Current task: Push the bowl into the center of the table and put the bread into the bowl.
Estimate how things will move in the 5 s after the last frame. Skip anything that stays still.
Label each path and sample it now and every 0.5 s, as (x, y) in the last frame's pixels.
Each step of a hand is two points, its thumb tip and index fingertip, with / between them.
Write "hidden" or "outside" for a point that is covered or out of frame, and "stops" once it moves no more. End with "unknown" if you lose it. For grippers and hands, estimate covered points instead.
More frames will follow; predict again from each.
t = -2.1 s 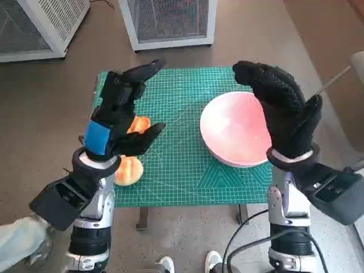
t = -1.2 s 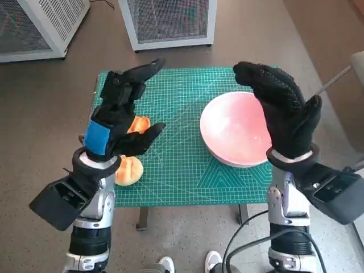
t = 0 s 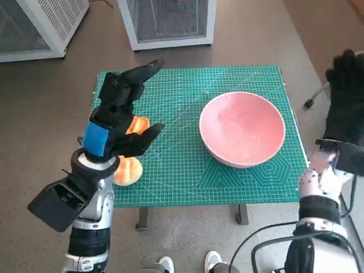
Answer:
pink bowl: (242, 129) (242, 129) (242, 129) (238, 130) (224, 133) (209, 134) (200, 135) (195, 136) stops
left robot hand: (163, 125)/(162, 60) (163, 124)/(162, 60) (163, 125)/(161, 61) (159, 126)/(157, 62) (152, 128)/(148, 64) (144, 132)/(139, 68) (140, 133)/(134, 68) (137, 130)/(129, 65) (134, 124)/(123, 61) (131, 123)/(122, 62) (128, 126)/(129, 72)
right robot hand: (363, 74)/(350, 52) (363, 115)/(347, 85) (354, 111)/(325, 98) (327, 110)/(301, 100) (306, 103)/(280, 96) (291, 95)/(264, 89) (280, 93)/(253, 87) (287, 84)/(256, 76) (316, 64)/(276, 46) (331, 57)/(282, 33) (325, 72)/(266, 45)

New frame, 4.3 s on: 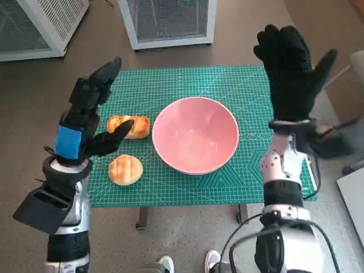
oblong ridged bread: (129, 127) (129, 127) (129, 127) (129, 127) (129, 127) (129, 127) hidden (128, 128) (123, 119) (125, 92) (145, 85)
left robot hand: (132, 121)/(119, 59) (129, 125)/(126, 68) (127, 128)/(134, 78) (124, 132)/(141, 88) (124, 136)/(136, 98) (125, 144)/(133, 106) (127, 146)/(134, 112) (127, 141)/(138, 114) (122, 132)/(132, 106) (121, 105)/(134, 77) (139, 100)/(156, 67)
right robot hand: (334, 51)/(288, 28) (327, 66)/(272, 40) (321, 82)/(256, 52) (315, 97)/(240, 64) (317, 96)/(243, 65) (316, 98)/(242, 67) (321, 97)/(245, 67) (322, 98)/(245, 67) stops

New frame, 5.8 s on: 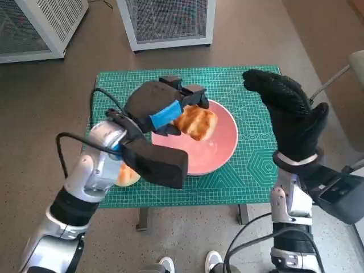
oblong ridged bread: (193, 121) (192, 144) (193, 144) stops
round bread bun: (126, 170) (126, 170) (126, 170) (126, 170) (126, 170) (126, 170) (126, 170) (125, 168) (122, 164) (119, 159) (120, 144)
left robot hand: (180, 133)/(206, 106) (175, 143)/(209, 106) (177, 148)/(210, 97) (149, 156)/(180, 98) (126, 172)/(153, 113) (123, 183)/(148, 128) (124, 185)/(148, 139) (121, 181)/(148, 146) (121, 177)/(145, 149) (121, 172)/(142, 152) (126, 158)/(143, 140)
right robot hand: (325, 104)/(247, 74) (328, 107)/(250, 76) (327, 109)/(249, 77) (327, 111)/(247, 80) (328, 112)/(248, 81) (328, 112)/(247, 81) (330, 112)/(249, 81) stops

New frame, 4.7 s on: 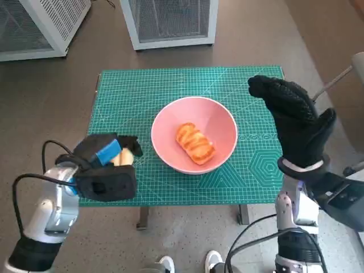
round bread bun: (118, 158) (121, 134) (142, 118) (178, 115) (186, 123) (199, 128) (205, 129) stops
left robot hand: (121, 170)/(140, 154) (129, 150)/(144, 131) (152, 134)/(167, 116) (184, 130)/(204, 114) (191, 135)/(216, 110) (196, 139)/(224, 105) (194, 141)/(221, 99) (187, 135)/(207, 79) (173, 117)/(171, 45) (157, 115)/(149, 38) (150, 117)/(142, 39)
right robot hand: (332, 110)/(252, 80) (330, 110)/(251, 82) (329, 110)/(250, 82) (330, 111)/(251, 83) (332, 113)/(253, 83) (333, 113)/(254, 83) (331, 113)/(252, 83) (331, 111)/(252, 81) (332, 101)/(252, 68) (330, 93)/(246, 59) (329, 90)/(243, 55)

